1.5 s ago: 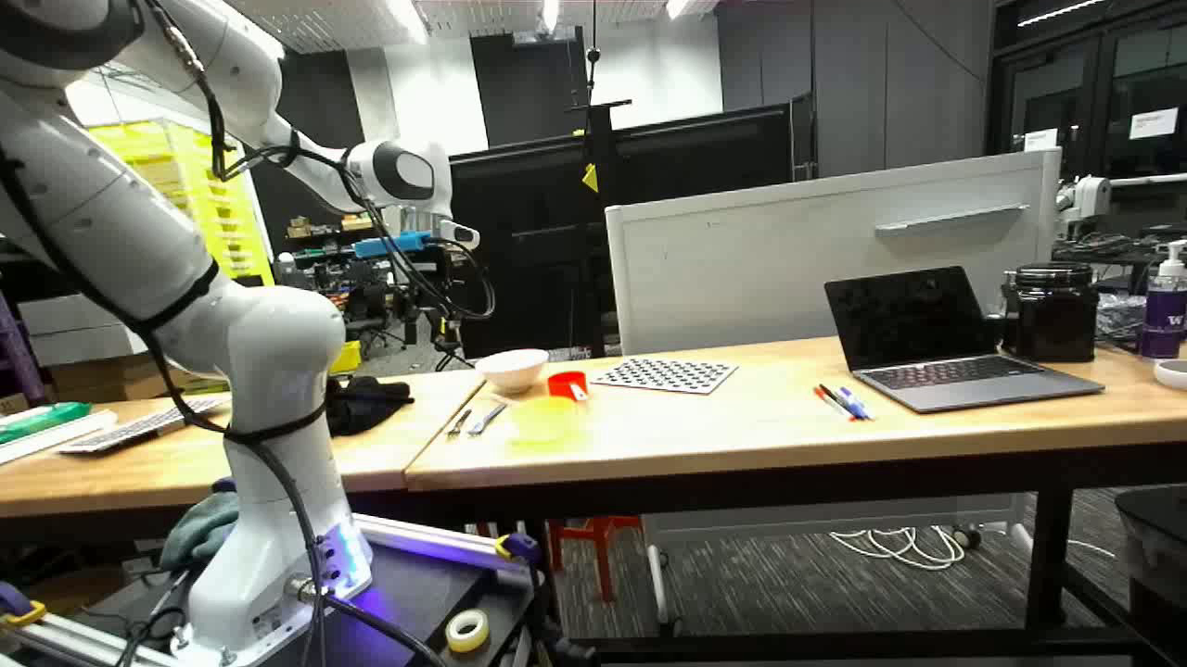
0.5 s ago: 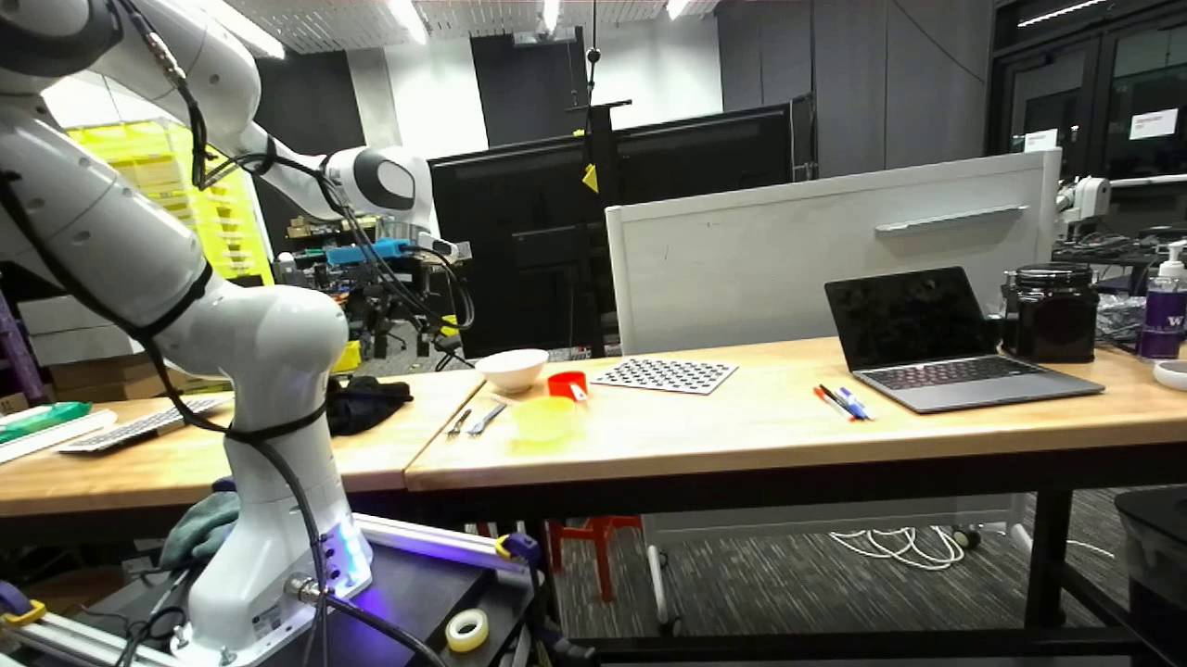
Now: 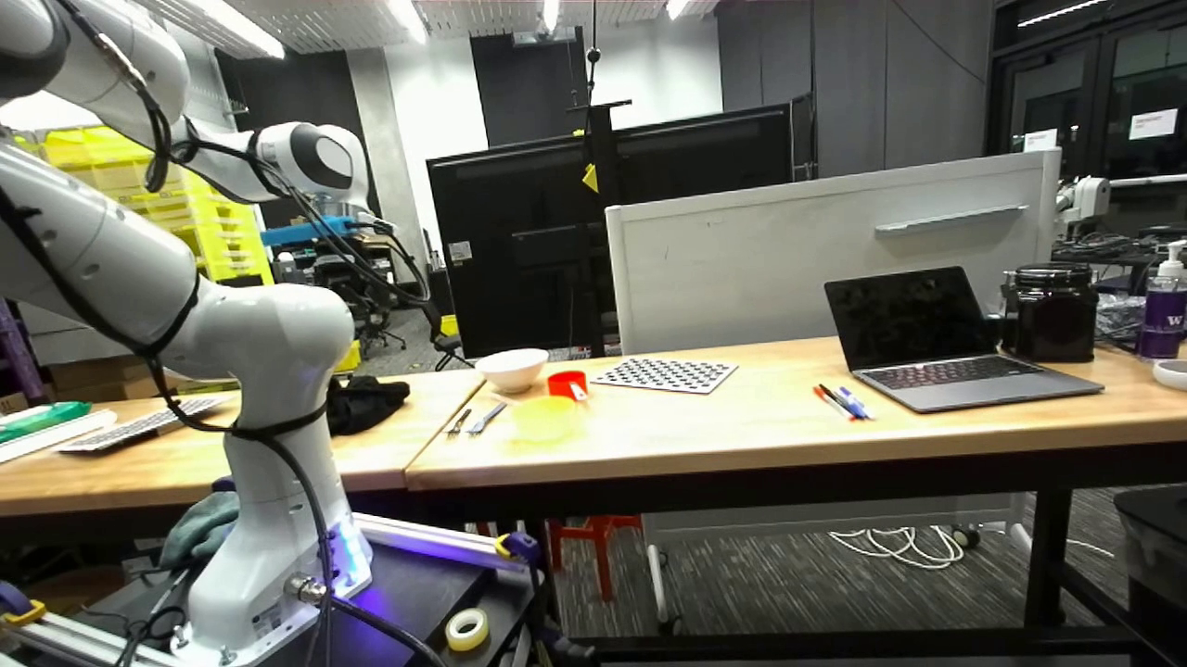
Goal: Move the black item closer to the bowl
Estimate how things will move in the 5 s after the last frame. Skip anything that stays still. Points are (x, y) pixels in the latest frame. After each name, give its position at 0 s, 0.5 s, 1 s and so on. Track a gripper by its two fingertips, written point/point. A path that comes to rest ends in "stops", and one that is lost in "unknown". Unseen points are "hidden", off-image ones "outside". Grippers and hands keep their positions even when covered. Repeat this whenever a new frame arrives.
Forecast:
gripper: (372, 340)/(326, 346) (298, 355)/(245, 366) (237, 399)/(181, 419) (236, 408)/(180, 429) (269, 368)/(218, 391) (263, 337)/(212, 353) (268, 338)/(222, 349) (322, 324)/(282, 331) (362, 332)/(324, 337) (360, 338)/(322, 343) (360, 384)/(321, 387)

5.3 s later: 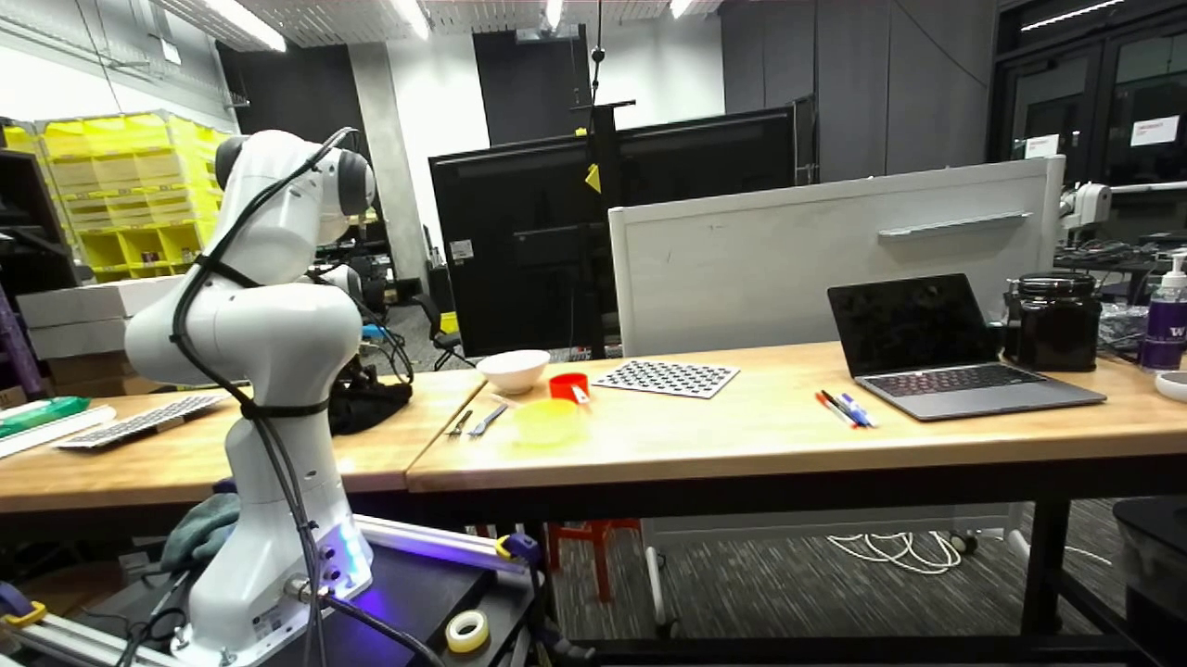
black cloth: (354, 406) (354, 407) (353, 410) (352, 412) (355, 412) (376, 408) (397, 403) (409, 400) (419, 398) (428, 395) (428, 394)
gripper: (365, 406)/(329, 407) (362, 405)/(343, 406) (347, 406)/(344, 406) (336, 411)/(332, 412) (353, 409)/(350, 409) (381, 401)/(378, 401) (405, 397)/(401, 396) (415, 392)/(412, 392) (422, 386)/(419, 385) (430, 383)/(427, 383) (434, 384)/(418, 381)

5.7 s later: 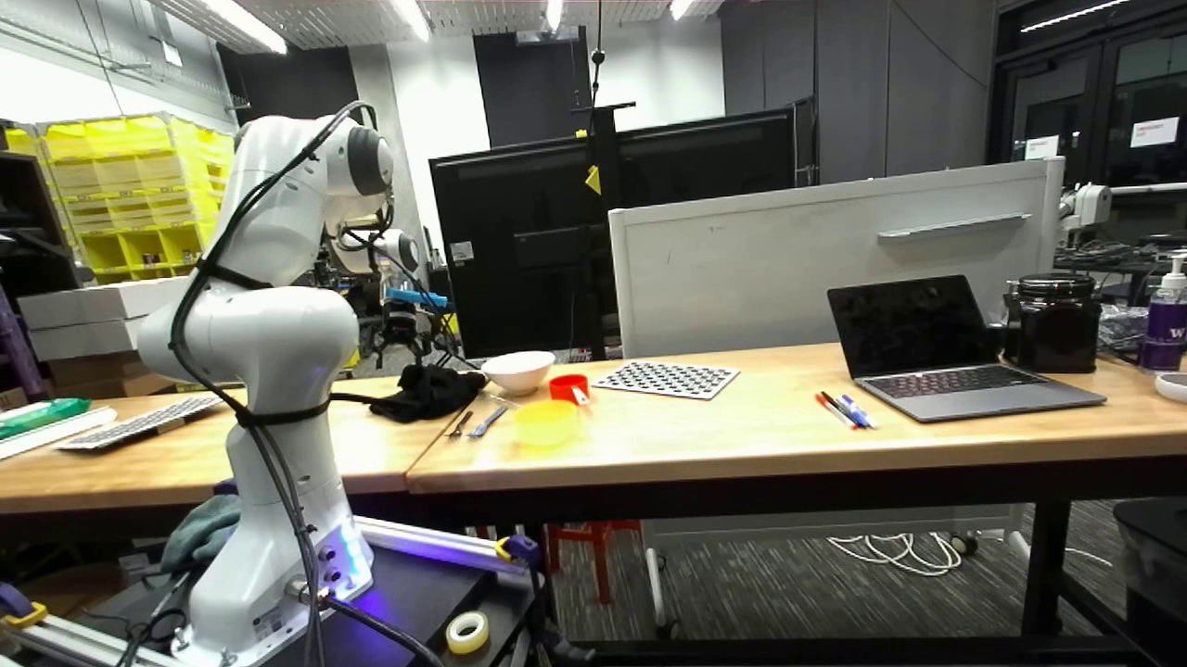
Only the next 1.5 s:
gripper: (417, 368)/(381, 366) (400, 362)/(362, 362) (389, 365)/(353, 371) (374, 370)/(342, 383)

